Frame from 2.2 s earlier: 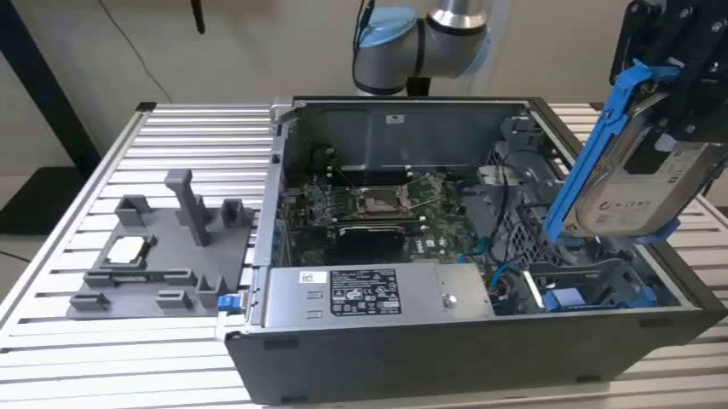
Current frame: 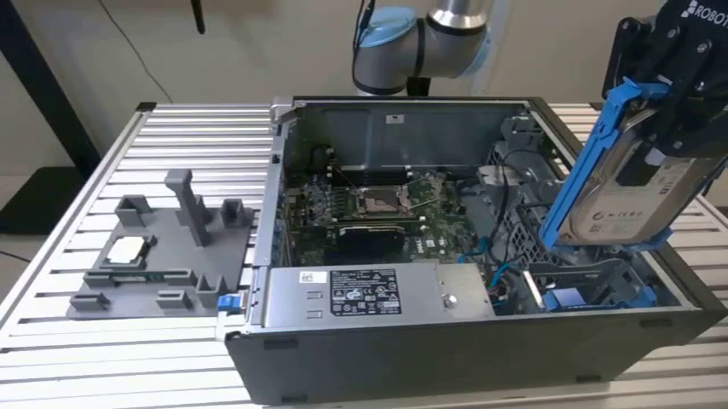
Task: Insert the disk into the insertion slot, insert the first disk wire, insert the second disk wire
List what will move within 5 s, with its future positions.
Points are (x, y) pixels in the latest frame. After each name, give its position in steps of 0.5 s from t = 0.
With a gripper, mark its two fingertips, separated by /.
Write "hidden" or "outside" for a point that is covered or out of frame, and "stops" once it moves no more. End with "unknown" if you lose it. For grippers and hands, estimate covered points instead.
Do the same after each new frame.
hard disk in blue caddy: (634, 172) (628, 182) (625, 189) (626, 193) (626, 199) (625, 206) (623, 211) (620, 218) (618, 222) (614, 227) (611, 232)
gripper: (611, 164)/(627, 181) (605, 172)/(621, 189) (601, 178)/(617, 195) (603, 182)/(618, 200) (606, 189)/(621, 207) (604, 194)/(619, 212) (602, 200)/(616, 219) (599, 206)/(613, 224) (597, 210)/(611, 228) (595, 213)/(608, 232) (591, 218)/(604, 237)

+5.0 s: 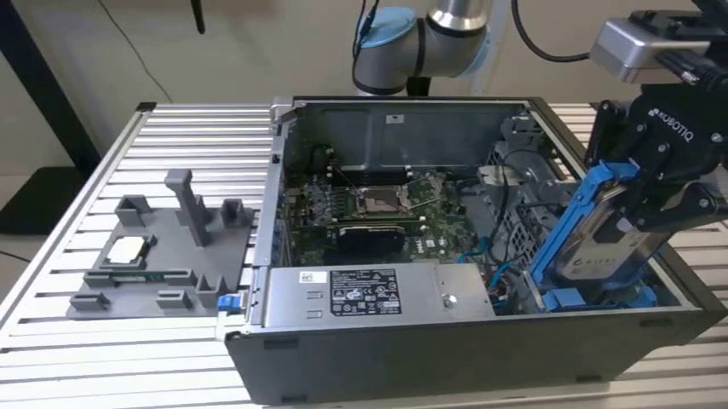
hard disk in blue caddy: (611, 232) (604, 246) (598, 259) (592, 273) (584, 286) (575, 297) stops
gripper: (591, 218)/(604, 237) (587, 225)/(599, 243) (584, 229)/(596, 247) (584, 229)/(596, 247) (581, 222)/(601, 252) (584, 218)/(605, 248) (579, 209)/(599, 238) (570, 197)/(589, 224) (565, 191)/(583, 217) (561, 194)/(578, 220) (558, 197)/(575, 223)

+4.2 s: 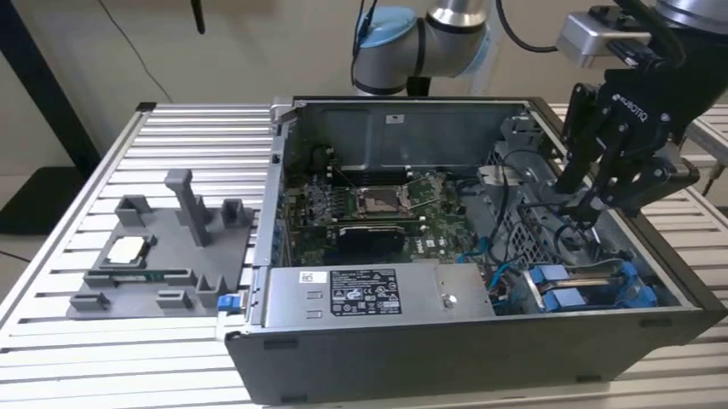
gripper: (563, 191)/(581, 217) (560, 196)/(577, 222) (558, 198)/(573, 221) (562, 205)/(566, 212) (562, 205)/(566, 212) (562, 205)/(566, 212) (562, 205)/(566, 212) (563, 208)/(567, 214) (565, 213)/(569, 220) stops

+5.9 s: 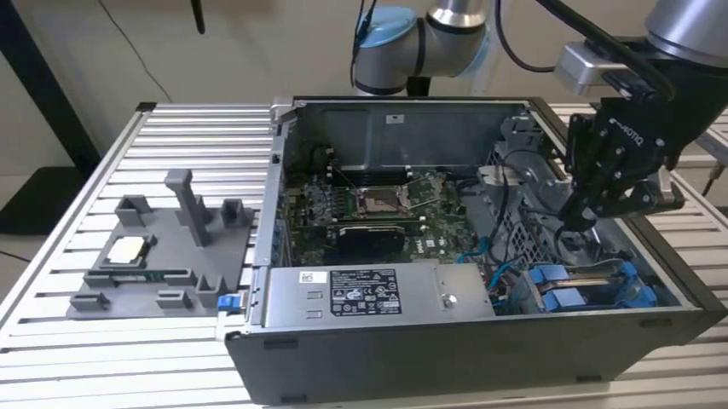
black disk power cable: (544, 212) (546, 212) (548, 212) (552, 214) (555, 216) (558, 217) stops
gripper: (568, 220)/(573, 226) (572, 227)/(577, 233) (578, 235)/(583, 242) (585, 243)/(589, 250) (592, 252)/(597, 259) (596, 254)/(601, 261) stops

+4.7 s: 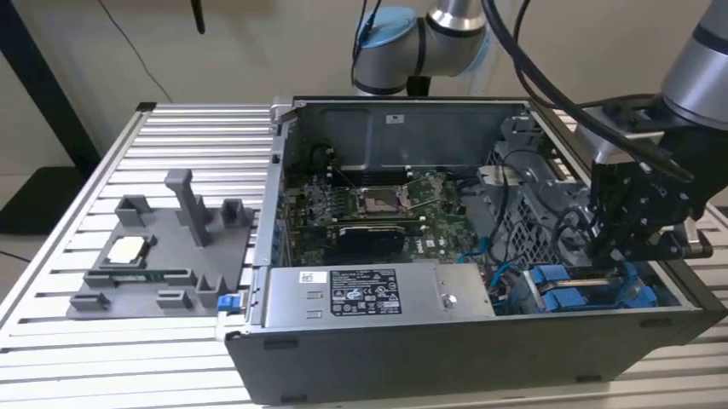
gripper: (598, 257)/(603, 264) (597, 258)/(602, 265) (596, 260)/(601, 267) (594, 263)/(599, 270) (594, 263)/(599, 270) (593, 259)/(602, 272) (602, 248)/(611, 261) (610, 237)/(620, 250) (618, 228)/(628, 241) (620, 226)/(630, 239) (621, 220)/(631, 232)

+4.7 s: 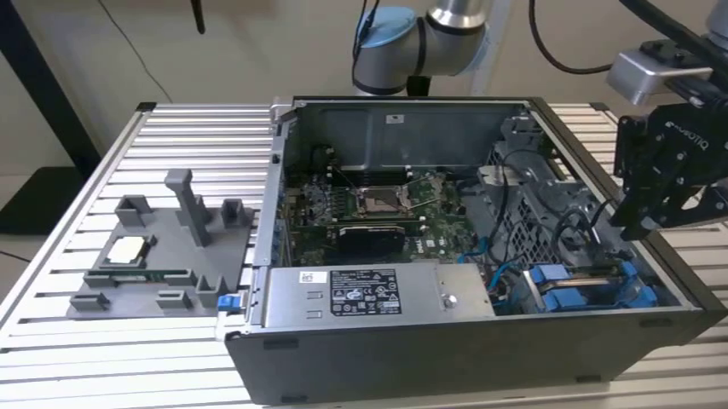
gripper: (621, 224)/(631, 237) (623, 216)/(633, 228) (626, 209)/(637, 221) (629, 204)/(639, 216) (631, 199)/(640, 210) (633, 192)/(642, 204) (632, 194)/(641, 205) (627, 196)/(636, 208) (626, 197)/(636, 209) stops

